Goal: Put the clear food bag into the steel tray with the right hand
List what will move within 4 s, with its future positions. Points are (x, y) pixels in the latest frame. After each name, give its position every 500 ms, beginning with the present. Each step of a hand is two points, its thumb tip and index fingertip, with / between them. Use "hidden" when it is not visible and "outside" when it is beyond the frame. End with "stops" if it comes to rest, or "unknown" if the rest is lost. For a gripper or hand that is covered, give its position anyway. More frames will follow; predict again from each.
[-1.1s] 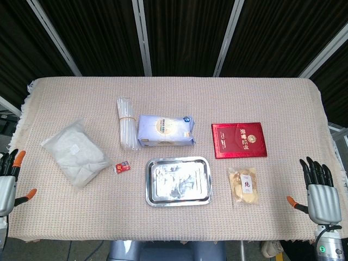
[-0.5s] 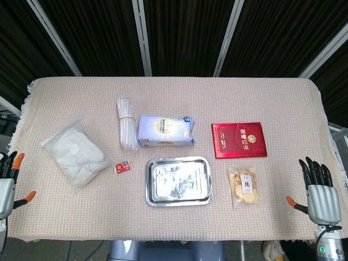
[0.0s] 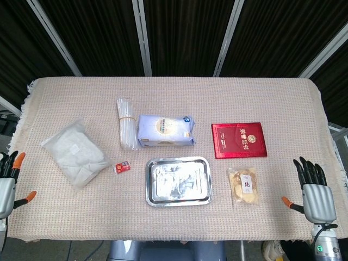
clear food bag of biscuits: (243, 187) (243, 187) (243, 187) (243, 187) (243, 187) (237, 188) (207, 185) (184, 186) (184, 186)
right robot hand: (282, 197)/(294, 160) (259, 201)/(259, 162) (245, 202)/(235, 165) (245, 204)/(234, 169) (239, 202)/(228, 170) (231, 198)/(225, 178) (205, 195)/(196, 176) (188, 187)/(175, 161) (205, 178)/(191, 142)

